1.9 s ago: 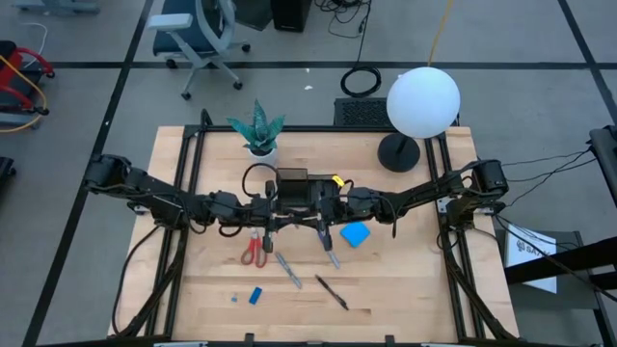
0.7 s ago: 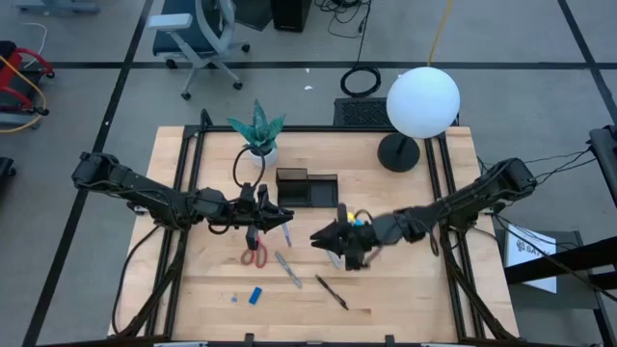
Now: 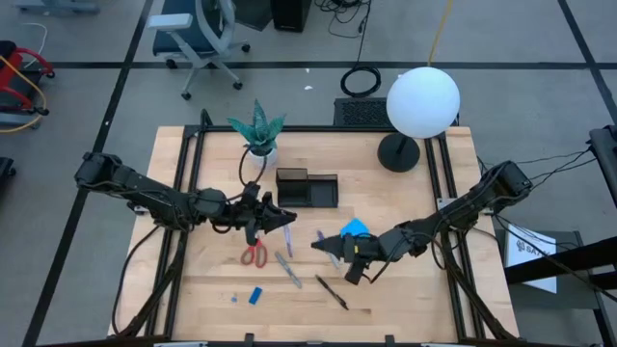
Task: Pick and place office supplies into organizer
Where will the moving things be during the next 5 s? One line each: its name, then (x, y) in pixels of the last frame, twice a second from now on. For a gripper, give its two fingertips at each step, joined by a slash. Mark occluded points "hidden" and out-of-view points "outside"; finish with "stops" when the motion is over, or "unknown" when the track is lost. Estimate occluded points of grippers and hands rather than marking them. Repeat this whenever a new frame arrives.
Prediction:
lavender pen: (287, 238) (304, 245) (314, 246) (317, 238) (324, 222) (326, 201) (316, 188) (313, 177) hidden hidden hidden
robot's left gripper: (296, 217)/(295, 218) (315, 224)/(314, 226) (322, 226)/(322, 228) (323, 220)/(323, 225) (307, 210)/(304, 225) (280, 193)/(283, 211) (270, 192)/(274, 211) stops
robot's right gripper: (312, 244)/(311, 244) (307, 247)/(306, 252) (299, 250)/(299, 253) (302, 249)/(302, 249) (317, 233)/(317, 233) (319, 205)/(319, 204) (306, 185)/(306, 184) (305, 167)/(305, 166) (297, 167)/(297, 166) (292, 163)/(292, 162) (293, 170)/(293, 170)

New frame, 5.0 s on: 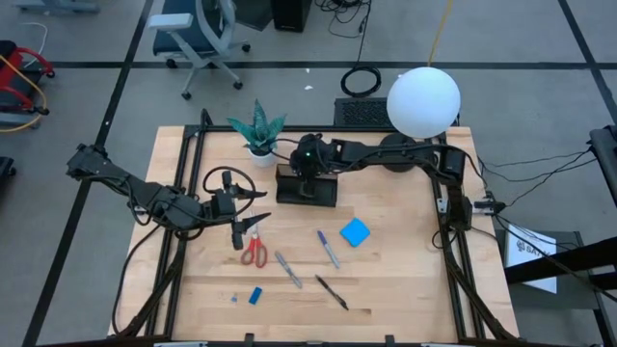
robot's left gripper: (267, 194)/(271, 213) (267, 194)/(271, 213) (267, 194)/(271, 213) (267, 196)/(271, 215) (267, 212)/(267, 231) (264, 231)/(261, 250) (274, 242)/(269, 258) (280, 242)/(275, 257) (285, 247)/(280, 262) (285, 253)/(279, 266) (281, 258)/(277, 267)
robot's right gripper: (293, 170)/(293, 170) (292, 172)/(293, 168) (291, 165)/(292, 160) (289, 202)/(289, 196) (297, 240)/(296, 235) (304, 232)/(304, 227) (312, 217)/(313, 212) (330, 205)/(332, 200) (343, 210)/(343, 205) (343, 215)/(343, 210) (343, 217)/(343, 212)

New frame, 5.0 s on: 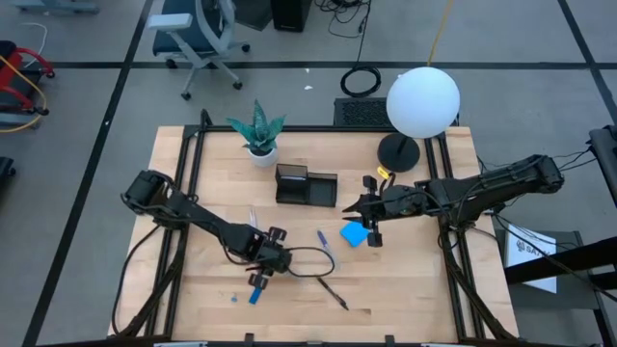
robot's left gripper: (281, 258)/(277, 267) (283, 257)/(280, 263) (285, 256)/(285, 259) (288, 244)/(288, 247) (286, 229)/(287, 232) (284, 215)/(285, 217) (292, 217)/(293, 220) (300, 226)/(300, 229) (303, 223)/(303, 227) stops
robot's right gripper: (343, 217)/(343, 212) (342, 217)/(342, 211) (342, 216)/(342, 211) (342, 211)/(342, 206) (340, 192)/(342, 187) (334, 202)/(335, 197) (343, 205)/(343, 198) (344, 210)/(344, 199) (337, 213)/(337, 193) (316, 222)/(314, 203) (303, 226)/(301, 211)

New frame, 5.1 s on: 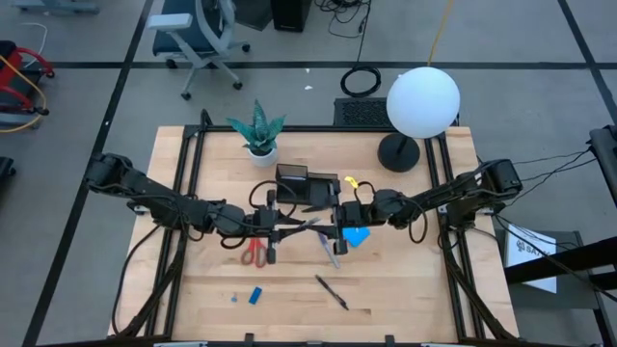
gray marker: (301, 227) (303, 225) (307, 221) (317, 207) (318, 185) (315, 174) (312, 173) (308, 172) stops
robot's left gripper: (305, 224)/(305, 228) (305, 224)/(305, 229) (301, 223)/(301, 234) (284, 209)/(285, 224) (280, 196)/(283, 207) (287, 208)/(290, 220) (285, 220)/(287, 232) stops
robot's right gripper: (303, 224)/(302, 212) (302, 221)/(302, 219) (302, 221)/(302, 219) (307, 205)/(307, 203) (311, 182)/(311, 180) (312, 167)/(312, 165) (299, 160)/(299, 159) (294, 164)/(295, 162) (294, 166)/(295, 160) (299, 167)/(300, 161) (309, 178)/(309, 172)

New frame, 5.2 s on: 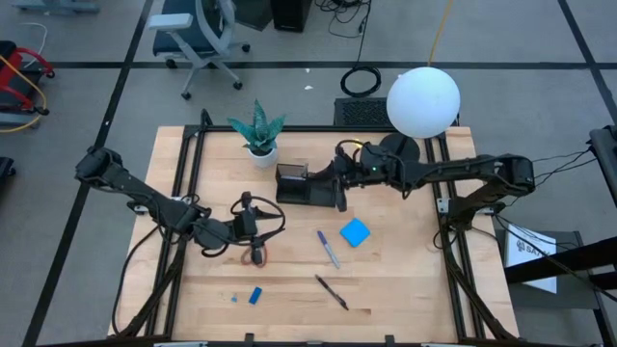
robot's left gripper: (283, 215)/(285, 228) (270, 201)/(273, 213) (263, 196)/(266, 208) stops
robot's right gripper: (309, 183)/(310, 177) (308, 201)/(309, 195) (328, 211)/(332, 206) (340, 226)/(345, 221) (339, 239)/(344, 235) (330, 248)/(335, 244) (322, 253)/(327, 249) (310, 257)/(313, 251) (315, 256)/(317, 250) (326, 253)/(329, 248) (337, 255)/(340, 250)

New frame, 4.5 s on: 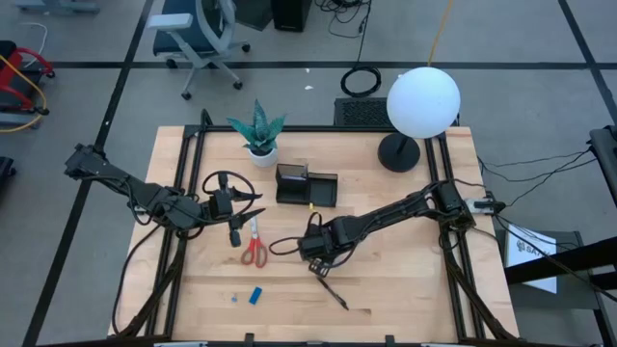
purple-capped marker: hidden hidden hidden hidden hidden (300, 219) (299, 221) (298, 221) (297, 221) (296, 223) (294, 233)
robot's left gripper: (263, 196)/(266, 208) (263, 196)/(266, 208) (263, 196)/(266, 208) (263, 196)/(265, 208) (266, 202)/(267, 215) (281, 209)/(282, 222) (293, 211)/(292, 223) (301, 211)/(300, 224) (300, 215)/(300, 219) (300, 216)/(300, 220) (299, 226)/(298, 229)
robot's right gripper: (326, 253)/(329, 248) (337, 255)/(340, 250) (339, 255)/(340, 254) (326, 240)/(327, 238) (301, 224)/(301, 222) (298, 219)/(298, 217) (298, 221)/(298, 219) (298, 223)/(298, 221) (297, 224)/(298, 220) (306, 238)/(305, 226) (315, 253)/(313, 247)

